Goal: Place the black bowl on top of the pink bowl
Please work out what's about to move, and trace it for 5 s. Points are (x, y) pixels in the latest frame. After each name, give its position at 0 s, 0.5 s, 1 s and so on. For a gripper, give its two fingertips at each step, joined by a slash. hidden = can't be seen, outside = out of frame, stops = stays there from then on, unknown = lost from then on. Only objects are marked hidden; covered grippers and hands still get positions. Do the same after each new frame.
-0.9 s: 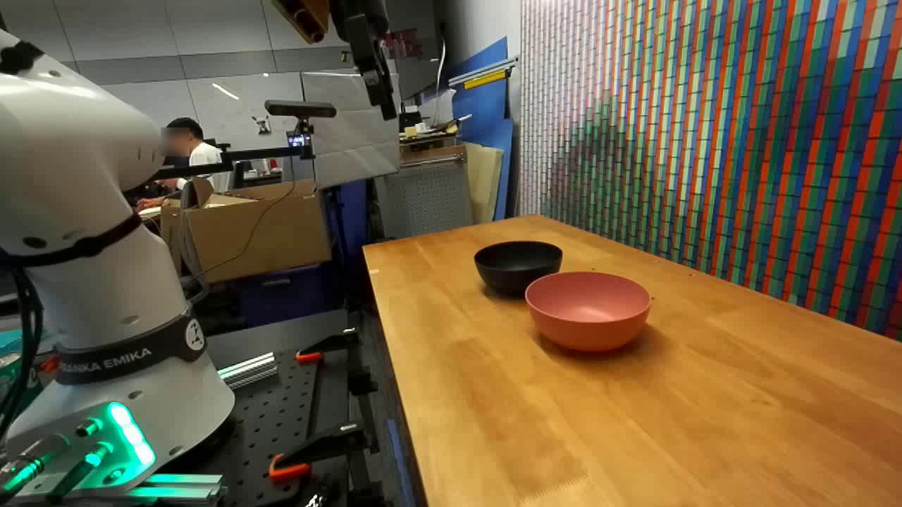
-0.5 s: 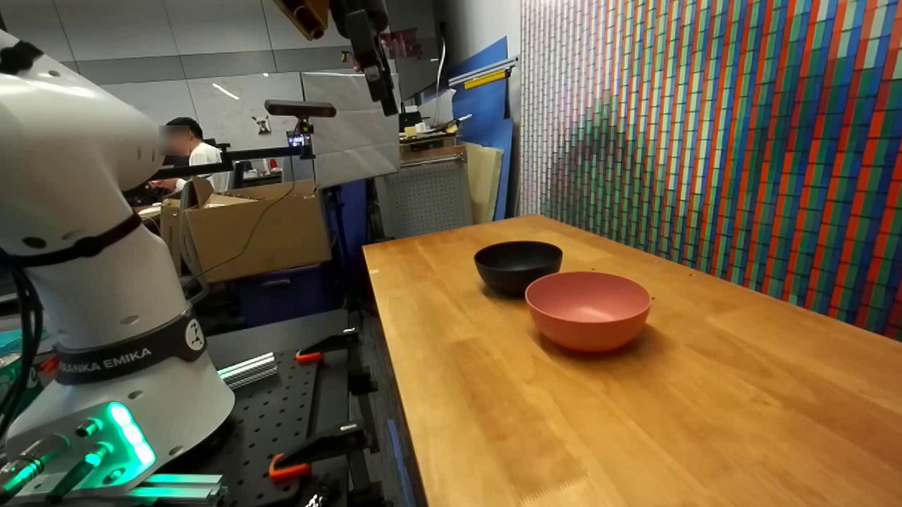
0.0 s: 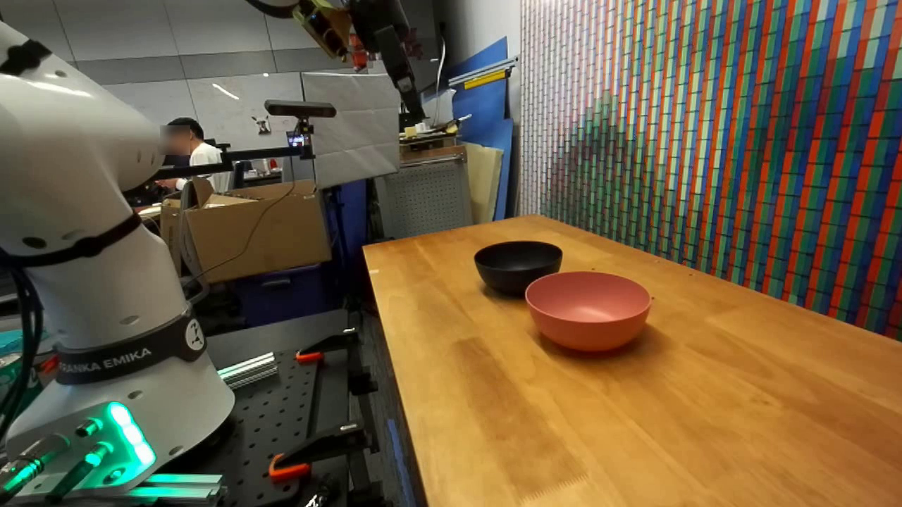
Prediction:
black bowl: (517, 266) (517, 266) (517, 266) (517, 266) (526, 266) (526, 266) (526, 266) (511, 269) (500, 273) (506, 271) (538, 263)
gripper: (416, 107)/(420, 119) (430, 192)/(431, 186) (436, 244)/(434, 231) (470, 263)/(464, 250) (490, 250)/(484, 239) (503, 232)/(496, 224) (504, 256)/(497, 248) (492, 277)/(488, 272) (496, 270)/(495, 268) (501, 263)/(499, 262) (529, 246)/(528, 245)

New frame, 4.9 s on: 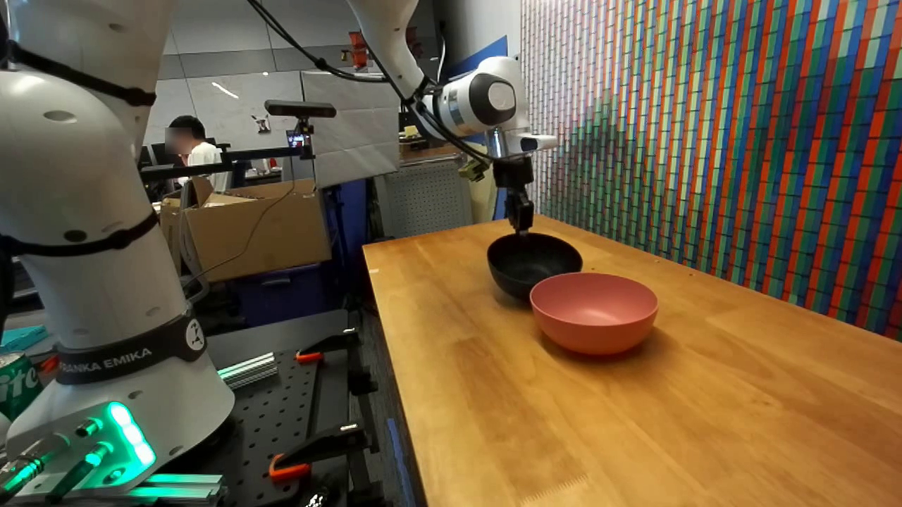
black bowl: (534, 265) (565, 252) (589, 231) (595, 249) (602, 267) (584, 292) (573, 298) (575, 301) (582, 303) stops
pink bowl: (593, 313) (612, 323) (612, 323) (612, 323) (612, 323) (605, 320) (592, 314) (586, 316) stops
gripper: (525, 247)/(524, 246) (553, 235)/(551, 234) (575, 214)/(574, 214) (611, 221)/(610, 221) (595, 251)/(594, 252) (565, 279)/(564, 279) (556, 280)/(556, 280) (560, 273)/(559, 273) (572, 275)/(571, 274) (566, 271)/(559, 267) (548, 231)/(536, 226)

